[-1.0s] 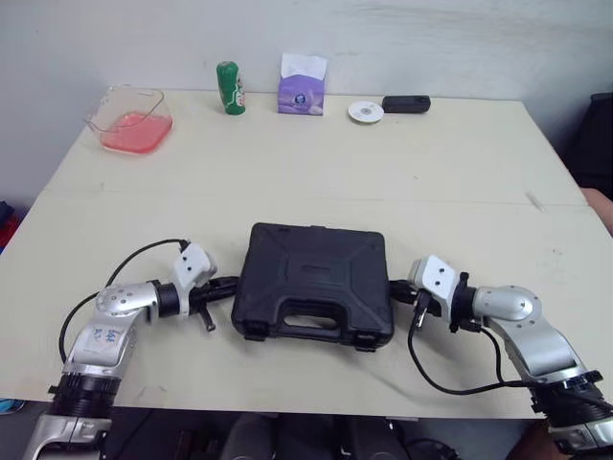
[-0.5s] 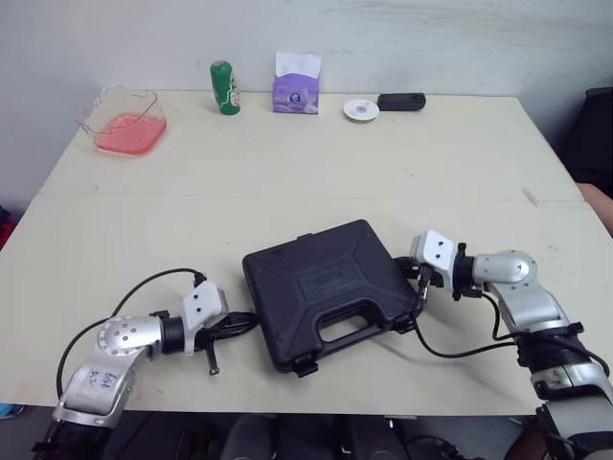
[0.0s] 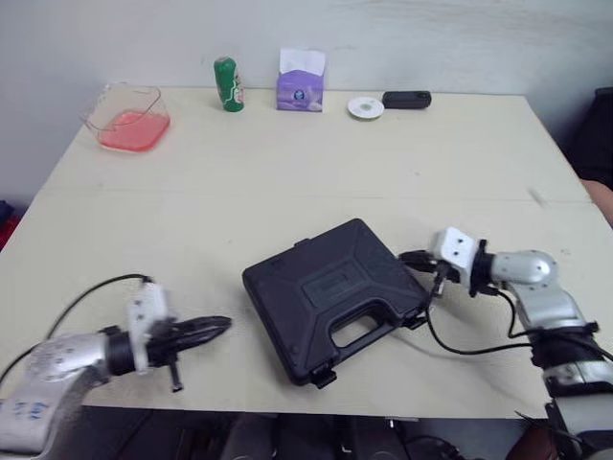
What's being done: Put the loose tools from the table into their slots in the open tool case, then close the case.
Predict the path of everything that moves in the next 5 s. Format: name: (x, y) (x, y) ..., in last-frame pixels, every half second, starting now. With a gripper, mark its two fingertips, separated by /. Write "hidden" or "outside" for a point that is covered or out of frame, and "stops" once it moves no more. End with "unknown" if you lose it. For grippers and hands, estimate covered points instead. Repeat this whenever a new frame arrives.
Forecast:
black plastic tool case: (335, 298) (340, 298) (340, 298) (333, 297) (326, 296) (326, 297) (327, 297) (327, 297) (327, 297) (326, 297) (320, 299)
left gripper: (231, 319)/(231, 324) (217, 235)/(218, 240) (248, 245)/(248, 249) (250, 258)/(250, 264) (253, 271)/(252, 278) (237, 258)/(238, 264) (255, 247)/(256, 252) (378, 246)/(377, 251) (386, 258)/(385, 263) (384, 263)/(383, 267) (381, 263)/(380, 267)
right gripper: (397, 259)/(398, 255) (463, 302)/(465, 297) (443, 338)/(444, 333) (414, 329)/(416, 324) (385, 319)/(387, 314) (392, 313)/(394, 308) (400, 306)/(402, 302) (406, 299)/(408, 295) (409, 296)/(411, 292) (404, 284)/(406, 281) (398, 283)/(400, 279)

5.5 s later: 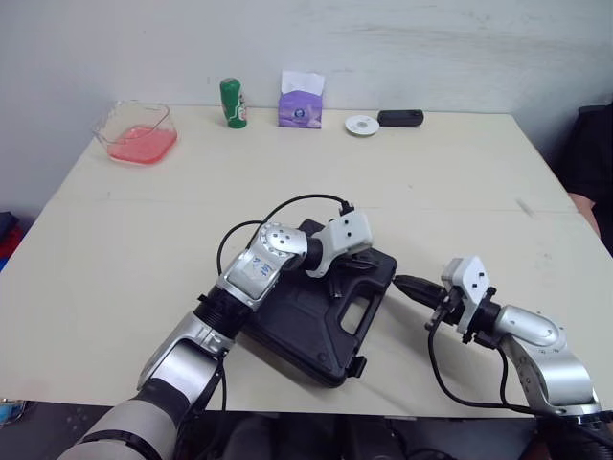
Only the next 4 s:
left gripper: (378, 263)/(377, 267) (375, 263)/(374, 268) (357, 283)/(356, 289) (349, 338)/(347, 344) (342, 349)/(341, 355) (337, 353)/(336, 360) (337, 352)/(336, 358) (338, 351)/(337, 357) (243, 268)/(255, 305)
right gripper: (392, 281)/(394, 277) (393, 282)/(395, 278) (414, 300)/(416, 296) (409, 345)/(410, 339) (389, 377)/(389, 370) (367, 382)/(368, 376) (355, 379)/(356, 373) (359, 373)/(360, 366) (433, 309)/(436, 294)

